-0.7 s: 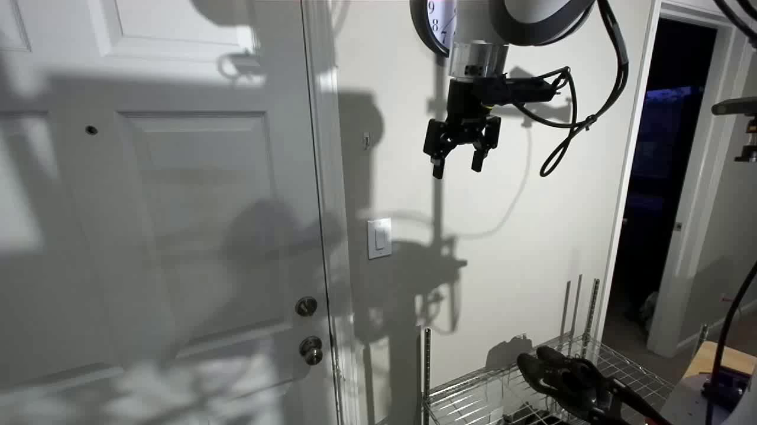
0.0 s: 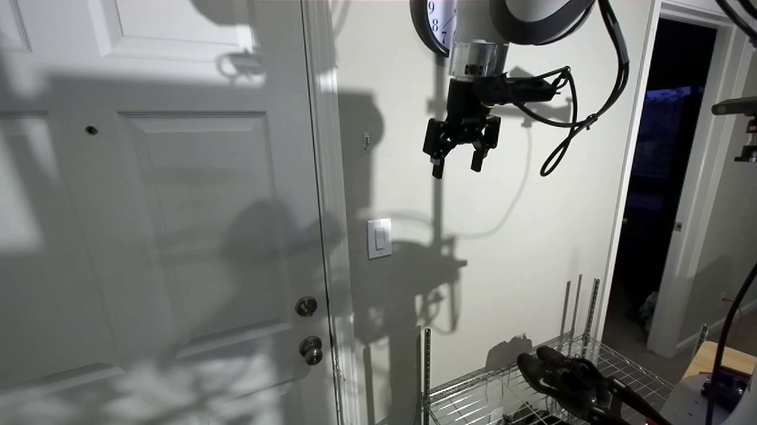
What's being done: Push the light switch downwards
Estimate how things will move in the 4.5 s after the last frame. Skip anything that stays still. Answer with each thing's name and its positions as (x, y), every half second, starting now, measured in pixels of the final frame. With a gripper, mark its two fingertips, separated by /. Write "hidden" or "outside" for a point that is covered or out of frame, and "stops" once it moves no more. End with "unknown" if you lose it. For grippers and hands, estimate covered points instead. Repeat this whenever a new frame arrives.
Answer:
black two-finger gripper: (438, 176)/(477, 169) (422, 191)/(458, 184) (407, 207)/(439, 200) (394, 215)/(424, 208) (389, 223)/(410, 218) (387, 233)/(398, 231) (386, 241)/(392, 240) (384, 246)/(388, 244) stops

